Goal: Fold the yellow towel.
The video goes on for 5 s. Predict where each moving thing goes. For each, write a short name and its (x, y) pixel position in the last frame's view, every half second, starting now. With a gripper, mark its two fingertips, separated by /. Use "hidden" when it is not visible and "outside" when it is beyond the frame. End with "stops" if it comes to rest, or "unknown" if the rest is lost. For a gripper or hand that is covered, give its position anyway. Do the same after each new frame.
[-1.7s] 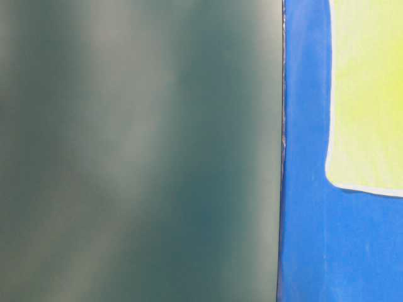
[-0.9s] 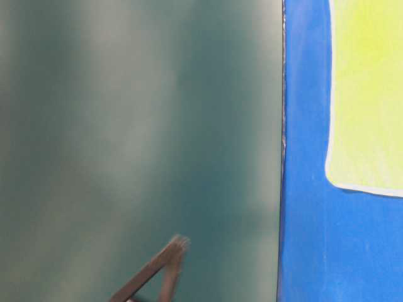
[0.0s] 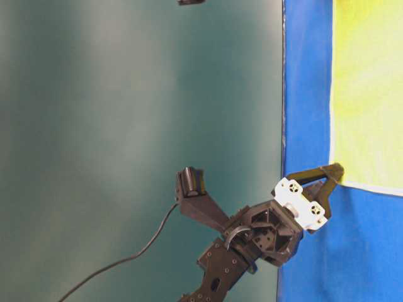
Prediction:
yellow towel: (369, 94) (363, 94) (358, 94) (356, 94) (384, 94) (399, 147) (401, 153) (401, 145) (402, 138) (400, 119) (398, 100)
robot's left gripper: (310, 176)/(329, 155) (332, 171)/(336, 168) (312, 169)/(316, 165) (296, 158)/(300, 155) (386, 149)/(397, 150) outside outside (369, 149)/outside (367, 160)/(402, 159) (402, 165)/outside outside

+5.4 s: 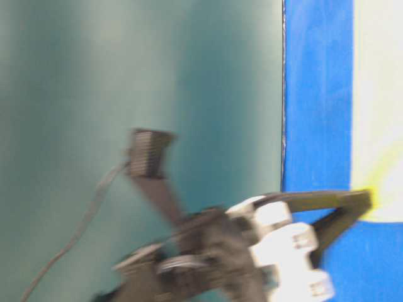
yellow towel: (378, 110) (339, 90) (299, 69) (268, 53) hidden hidden hidden hidden (359, 88) (362, 107) (363, 112)
robot's left gripper: (354, 177)/(361, 178) (243, 185)/(246, 187) (215, 179)/(217, 182) (147, 60)/(149, 62) outside outside outside outside outside (387, 137)/outside (274, 235)/(318, 298)
robot's right gripper: outside outside outside (179, 40)/(177, 33) (175, 96)/(174, 88) (174, 17)/(172, 10) (231, 59)/(228, 53) (260, 133)/(256, 125) (262, 134)/(256, 124) (273, 116)/(258, 94) (214, 52)/(208, 42)

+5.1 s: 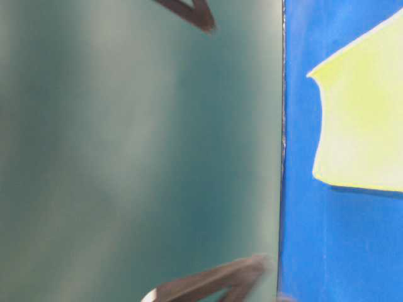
yellow towel: (363, 112) (363, 112) (363, 112) (363, 112) (363, 112) (363, 112) (358, 111) (348, 109) (337, 107) (329, 104) (358, 103)
robot's left gripper: (245, 244)/(277, 301) outside outside (212, 189)/(220, 178) (288, 164)/(305, 147) (309, 168)/(324, 154) (315, 163)/(320, 159) (283, 157)/(288, 153) (250, 154)/(254, 151) (245, 161)/(250, 160) (349, 184)/(359, 186)
robot's right gripper: (200, 32)/(198, 26) outside outside (247, 47)/(235, 31) (310, 86)/(292, 69) (334, 92)/(315, 76) (329, 87)/(321, 80) (298, 78)/(292, 70) (261, 77)/(256, 68) (251, 59)/(246, 53) (323, 39)/(314, 34)

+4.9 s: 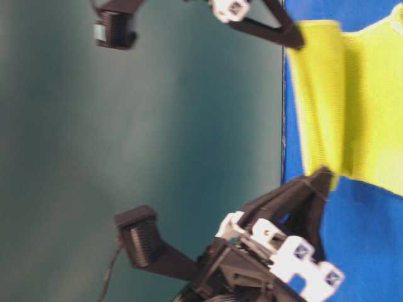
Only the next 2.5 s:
yellow towel: (355, 103) (374, 101) stops
robot's left gripper: (333, 181)/(342, 183) (401, 188)/outside (382, 173)/outside (331, 181)/(374, 197) (175, 281)/outside outside
robot's right gripper: (306, 41)/(298, 36) (365, 40)/(353, 37) (375, 41)/(348, 34) (310, 60)/(293, 55) outside outside

